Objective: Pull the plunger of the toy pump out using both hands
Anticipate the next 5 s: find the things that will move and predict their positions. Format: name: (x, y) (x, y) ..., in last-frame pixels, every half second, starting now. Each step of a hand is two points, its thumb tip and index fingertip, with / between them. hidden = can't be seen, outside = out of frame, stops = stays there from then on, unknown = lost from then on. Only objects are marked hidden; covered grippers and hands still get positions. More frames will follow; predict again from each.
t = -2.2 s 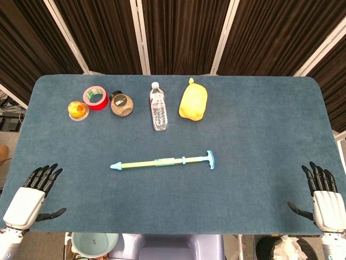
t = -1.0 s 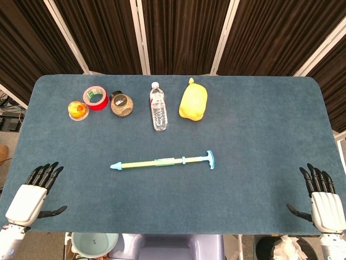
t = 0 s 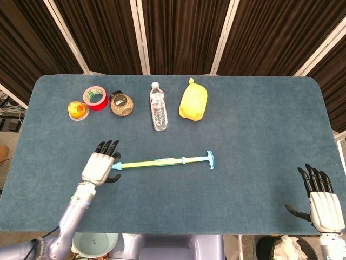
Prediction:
blue and yellow toy pump: (163, 162) (163, 162) (163, 162) (163, 153) (171, 158) (182, 168) (189, 174) (194, 177) (197, 176) stops
left robot hand: (120, 175)/(119, 157) (128, 171)/(126, 156) (130, 171)/(128, 160) (133, 170)/(129, 160) (141, 173)/(138, 163) (151, 180)/(150, 169) (159, 185)/(157, 174) (164, 187)/(163, 176) (168, 186)/(166, 175) (170, 186)/(168, 175) (171, 185)/(169, 175)
right robot hand: (285, 205)/(298, 168) (287, 205)/(299, 168) (286, 205)/(299, 168) (286, 205)/(299, 168) (284, 206)/(295, 170) (281, 205)/(288, 175) (267, 199)/(272, 177) (247, 189)/(251, 178) (236, 188)/(240, 178) (230, 185)/(234, 174) (227, 182)/(231, 175)

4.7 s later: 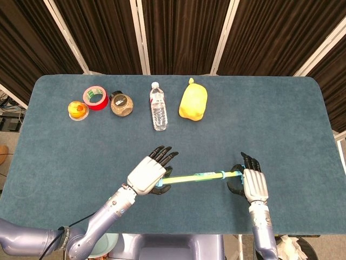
blue and yellow toy pump: (198, 177) (198, 176) (198, 176) (198, 175) (198, 175) (198, 175) (200, 173) (200, 170) (201, 169) stops
left robot hand: (170, 186)/(168, 175) (171, 185)/(169, 174) (171, 184)/(169, 174) (171, 184)/(168, 174) (171, 183)/(168, 173) (168, 182)/(166, 172) (165, 179)/(162, 170) (155, 177)/(152, 168) (144, 176)/(140, 167) (136, 176)/(132, 167) (130, 177)/(127, 168)
right robot hand: (228, 183)/(231, 172) (227, 181)/(231, 174) (228, 177)/(233, 165) (228, 176)/(233, 163) (227, 179)/(231, 169) (231, 179)/(235, 171) (241, 176)/(244, 168) (251, 173)/(256, 166) (263, 171)/(267, 164) (272, 168)/(276, 160) (276, 168)/(280, 161)

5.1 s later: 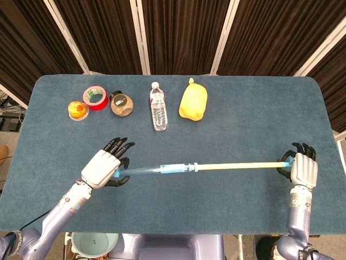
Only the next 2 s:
blue and yellow toy pump: (202, 167) (202, 168) (200, 177) stops
left robot hand: (129, 177)/(125, 168) (129, 179)/(125, 171) (126, 189)/(137, 153) (113, 188)/(118, 149) (73, 203)/(68, 162)
right robot hand: (277, 168)/(281, 161) (279, 170)/(284, 162) (274, 175)/(289, 147) (273, 182)/(286, 151) (275, 209)/(282, 171)

